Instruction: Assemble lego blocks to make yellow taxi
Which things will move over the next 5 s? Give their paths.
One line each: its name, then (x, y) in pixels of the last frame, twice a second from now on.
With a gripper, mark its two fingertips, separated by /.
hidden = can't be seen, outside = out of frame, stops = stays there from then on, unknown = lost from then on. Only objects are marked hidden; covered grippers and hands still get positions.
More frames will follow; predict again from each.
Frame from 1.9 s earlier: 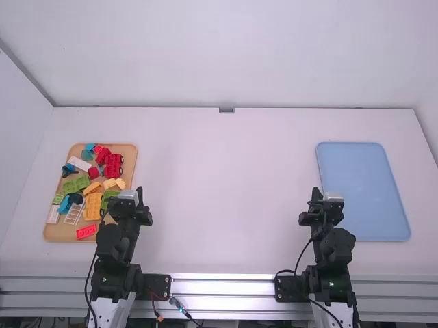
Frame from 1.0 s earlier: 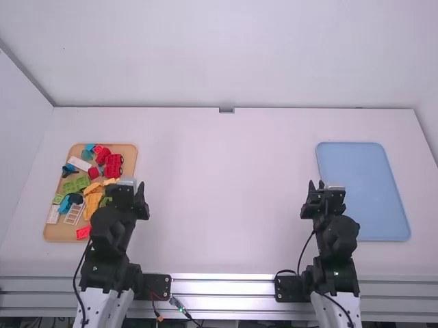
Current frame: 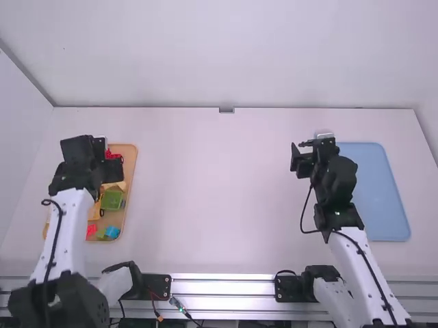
yellow wheeled car base: (93, 206) (93, 206) (93, 206) (92, 206) (91, 207) (90, 208) hidden hidden (146, 158) (209, 176) (214, 183)
green dump truck piece: (112, 200) (112, 200) (112, 200) (112, 201) (114, 200) (115, 196) (114, 191) (114, 191) (115, 191) hidden hidden
robot's left gripper: (92, 169)/(119, 166) (72, 194)/(99, 191) (78, 205)/(100, 204) (81, 211)/(103, 210) (82, 212)/(104, 210) (85, 213)/(106, 211) (91, 211)/(107, 210) (89, 207)/(105, 205) (142, 161)/(155, 170) (204, 174)/(206, 188) (220, 189)/(219, 204)
robot's right gripper: (292, 143)/(319, 139) (284, 130)/(316, 123) (276, 123)/(308, 114) (279, 122)/(311, 114) (276, 123)/(308, 114) (276, 122)/(309, 113) (276, 121)/(309, 113) (275, 122)/(307, 113) (266, 125)/(297, 114) (273, 139)/(304, 127) (282, 136)/(316, 126)

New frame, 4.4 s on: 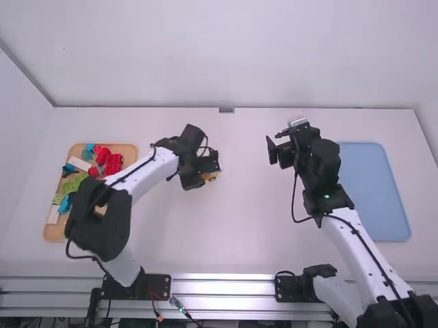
yellow wheeled car base: (207, 175) (213, 182) (219, 189) (225, 195) stops
robot's left gripper: (196, 171)/(199, 185) (222, 186)/(221, 201) (218, 185)/(216, 211) (160, 140)/(178, 161) (93, 160)/(121, 158) (101, 170)/(118, 166) (99, 172)/(115, 167) (109, 175)/(123, 171) (112, 185)/(126, 181) (118, 180)/(132, 175) (113, 185)/(138, 175)
robot's right gripper: (268, 137)/(299, 125) (283, 138)/(316, 127) (276, 134)/(309, 123) (277, 133)/(310, 121) (277, 127)/(310, 115) (269, 128)/(301, 114) (269, 128)/(301, 114) stops

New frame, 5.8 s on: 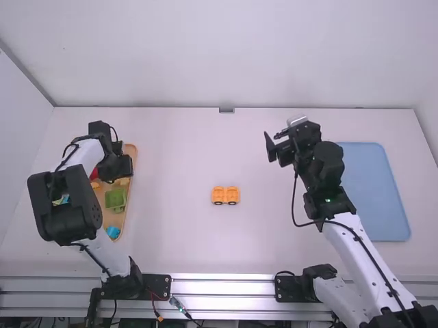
robot's left gripper: (117, 177)/(132, 175) (119, 179)/(131, 178) (118, 180)/(130, 180) (120, 181)/(129, 181) (118, 183)/(128, 183) stops

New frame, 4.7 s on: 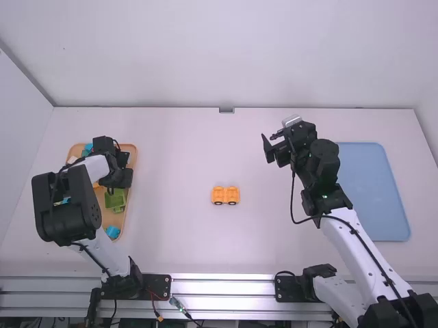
small yellow brick: hidden hidden hidden (204, 137) (213, 140) (221, 143) (224, 144) (227, 141) (251, 152) hidden hidden
robot's left gripper: (122, 183)/(126, 183) (123, 180)/(127, 181) (142, 148)/(146, 150) (199, 141)/(203, 144) (207, 145)/(211, 147) (220, 149)/(223, 152) (223, 149)/(226, 152) (217, 142)/(233, 158) (205, 149)/(226, 167) (178, 134)/(202, 146) (174, 133)/(197, 145)
robot's right gripper: (262, 135)/(293, 120) (262, 135)/(293, 120) (262, 130)/(290, 119) (252, 133)/(270, 120) (223, 150)/(235, 131) (218, 148)/(229, 133) (219, 145)/(225, 137) (220, 143)/(224, 138) (246, 148)/(251, 146) (251, 182)/(253, 175) (255, 199)/(255, 192)

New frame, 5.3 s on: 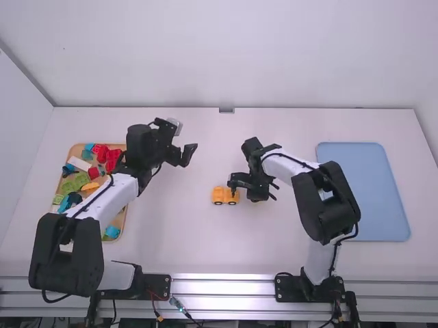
small yellow brick: hidden hidden (257, 197) (257, 197) (257, 197) (256, 198) (254, 196) (243, 186) (235, 192) (232, 194) (231, 194)
robot's left gripper: (174, 133)/(197, 145) (174, 133)/(197, 145) (190, 144)/(204, 167) (209, 167)/(210, 194) (216, 171)/(214, 198) (226, 176)/(222, 204) (226, 180)/(224, 206) (227, 183)/(226, 205) (227, 187)/(226, 203) stops
robot's right gripper: (254, 201)/(254, 191) (255, 210)/(255, 186) (247, 183)/(246, 158) (253, 195)/(255, 170) (256, 205)/(260, 182) (254, 204)/(255, 192) (253, 200)/(253, 194) (242, 190)/(241, 183) (233, 196)/(233, 190) (231, 196)/(231, 190) (230, 198)/(231, 189)

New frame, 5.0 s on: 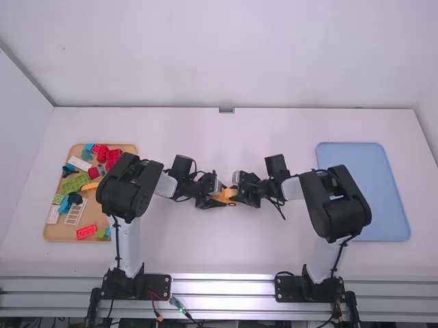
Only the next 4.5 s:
robot's right gripper: (230, 198)/(231, 189) (235, 196)/(237, 179) (231, 200)/(232, 185) (231, 195)/(232, 189) (232, 195)/(232, 189) (232, 198)/(234, 183) (229, 188)/(229, 188) (230, 193)/(230, 193) stops

